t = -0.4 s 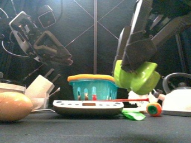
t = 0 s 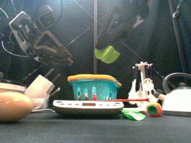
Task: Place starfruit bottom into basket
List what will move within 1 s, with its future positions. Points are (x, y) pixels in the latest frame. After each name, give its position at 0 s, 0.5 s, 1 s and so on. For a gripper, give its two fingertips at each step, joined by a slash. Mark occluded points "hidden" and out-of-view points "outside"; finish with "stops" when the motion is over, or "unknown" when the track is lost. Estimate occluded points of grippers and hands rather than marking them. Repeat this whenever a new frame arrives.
green toy starfruit half: (107, 54) (93, 66) (94, 92)
right gripper: (98, 49)/(96, 53) (89, 63)/(88, 65) (91, 89)/(90, 91)

